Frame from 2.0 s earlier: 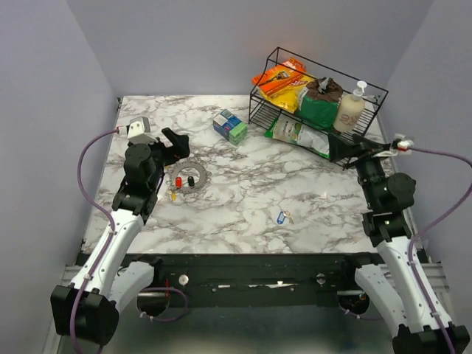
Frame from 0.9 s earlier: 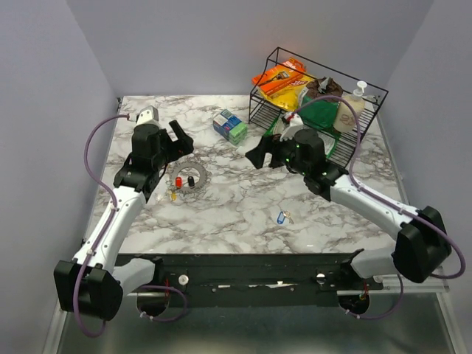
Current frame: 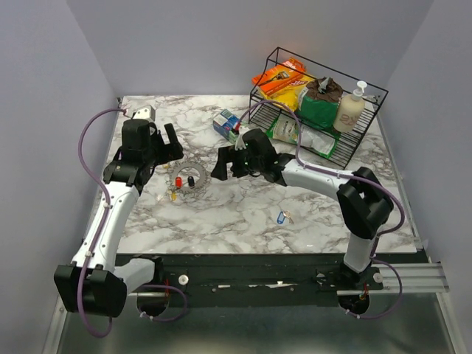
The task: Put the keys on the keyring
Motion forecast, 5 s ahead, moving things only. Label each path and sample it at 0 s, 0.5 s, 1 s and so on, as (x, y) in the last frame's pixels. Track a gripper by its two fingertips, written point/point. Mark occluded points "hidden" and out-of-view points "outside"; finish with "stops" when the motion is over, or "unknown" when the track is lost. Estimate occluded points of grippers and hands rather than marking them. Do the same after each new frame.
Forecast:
metal ring disc with keyrings and tagged keys: (189, 177) (189, 177) (189, 177) (189, 177) (190, 177) (193, 179) (211, 184) (223, 184) stops
robot's left gripper: (156, 152)/(181, 147) (155, 151)/(180, 146) (156, 152)/(180, 147) (155, 152)/(179, 147) (153, 152)/(178, 147) (153, 152)/(177, 147) (155, 154)/(179, 149) (175, 174)/(194, 166) (177, 170)/(195, 162) (180, 170)/(198, 162) (183, 170)/(200, 162)
robot's right gripper: (212, 175)/(230, 170) (205, 186)/(220, 183) (203, 188)/(214, 186) (200, 188)/(209, 187) (200, 188)/(203, 188) (207, 192)/(207, 192) (228, 198)/(228, 198) (234, 186)/(247, 181) (253, 184)/(266, 181) (248, 183)/(259, 181) (245, 183)/(258, 179)

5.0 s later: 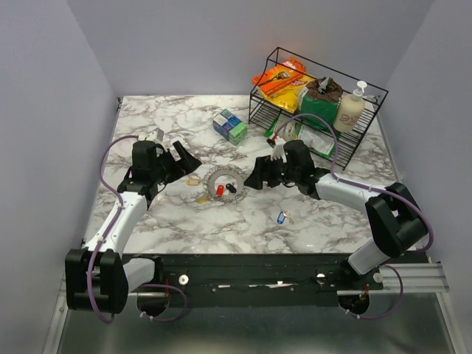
robot's left gripper: (183, 170)/(200, 162) (195, 168)/(213, 162) (204, 163)/(227, 162) (206, 164)/(228, 163) (207, 164)/(229, 162) (206, 165)/(228, 163) (206, 165)/(228, 164) (205, 165)/(227, 164) stops
robot's right gripper: (245, 183)/(258, 179) (238, 181)/(251, 176) (240, 182)/(253, 178) (243, 192)/(252, 189) (244, 196)/(249, 195) (245, 194)/(249, 194) (244, 193)/(248, 193) (243, 193)/(246, 193) stops

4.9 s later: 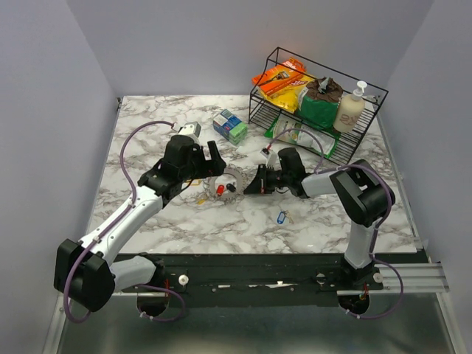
metal ring disc with keyrings and tagged keys: (226, 183) (228, 183) (231, 184) (232, 192) (234, 198) (240, 197) (245, 202) (248, 200) (249, 202) (249, 196) (250, 196)
robot's left gripper: (203, 165)/(225, 163) (201, 164)/(224, 163) (203, 161)/(225, 162) (212, 158)/(232, 165) (219, 161)/(236, 170) (224, 162)/(238, 175) (228, 165)/(239, 179) (234, 170)/(241, 184) (243, 175)/(247, 187) (249, 181)/(251, 187) (251, 183)/(251, 183)
robot's right gripper: (244, 192)/(244, 192) (246, 189)/(246, 189) (247, 185)/(247, 185) (246, 183)/(246, 183) (245, 189)/(245, 189) (246, 186)/(246, 186) (249, 185)/(249, 185) (253, 186)/(253, 186) (253, 183)/(253, 183) stops

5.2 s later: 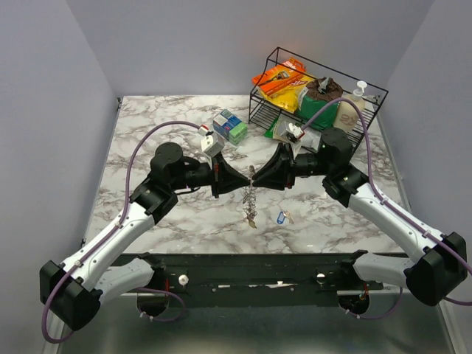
robot's left gripper: (251, 181)/(251, 181) (247, 180)/(247, 180) (248, 188)/(248, 188) (248, 189)/(248, 189) (248, 189)/(248, 189) (248, 188)/(248, 188) (247, 184)/(247, 186) (236, 158)/(247, 180) (236, 159)/(246, 180) (246, 168)/(249, 187) (252, 173)/(253, 183)
robot's right gripper: (253, 183)/(252, 178) (256, 185)/(256, 163) (253, 180)/(252, 164) (250, 183)/(249, 170) (250, 187)/(248, 177) (248, 186)/(248, 186) (247, 185)/(247, 185) (251, 180)/(251, 180) (253, 177)/(253, 177) (259, 177)/(259, 177) (259, 177)/(259, 177)

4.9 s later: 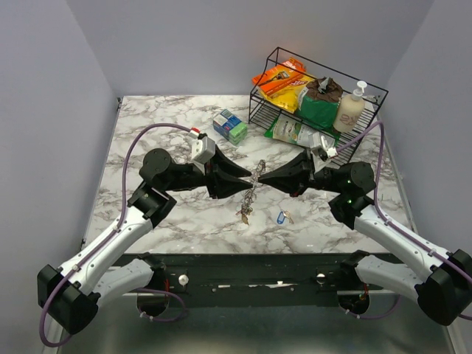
metal ring disc with keyrings and tagged keys: (252, 190) (253, 190) (254, 190) (254, 189) (253, 187) (254, 195) (246, 191) stops
robot's left gripper: (252, 173)/(253, 184) (255, 175)/(255, 180) (255, 177)/(255, 177) (256, 174)/(256, 180) (256, 176)/(256, 176) (253, 174)/(253, 174) (246, 171)/(246, 171) stops
robot's right gripper: (259, 177)/(259, 177) (259, 177)/(259, 177) (259, 177)/(259, 177) (259, 178)/(259, 178) (259, 177)/(259, 177) (257, 187)/(256, 171) (264, 188)/(266, 161) (255, 182)/(256, 163) (252, 179)/(252, 168) (249, 177)/(249, 176) (252, 177)/(252, 177)

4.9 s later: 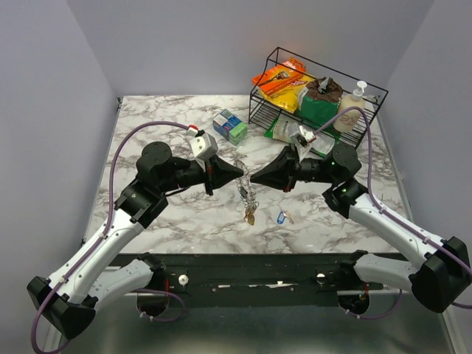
metal ring disc with keyrings and tagged keys: (245, 190) (243, 185) (245, 190) (241, 191) (230, 195) (229, 195) (229, 196) (229, 199) (229, 200) (227, 196) (228, 196)
robot's left gripper: (244, 172)/(244, 172) (243, 171)/(243, 171) (243, 171)/(243, 171) (240, 174)/(240, 174) (229, 179)/(229, 179) (225, 184)/(225, 184) stops
robot's right gripper: (251, 177)/(251, 177) (255, 189)/(254, 178) (258, 194)/(257, 175) (259, 188)/(267, 170) (271, 189)/(287, 182) (279, 196)/(298, 194) (282, 200)/(297, 198) (280, 211)/(287, 209) stops

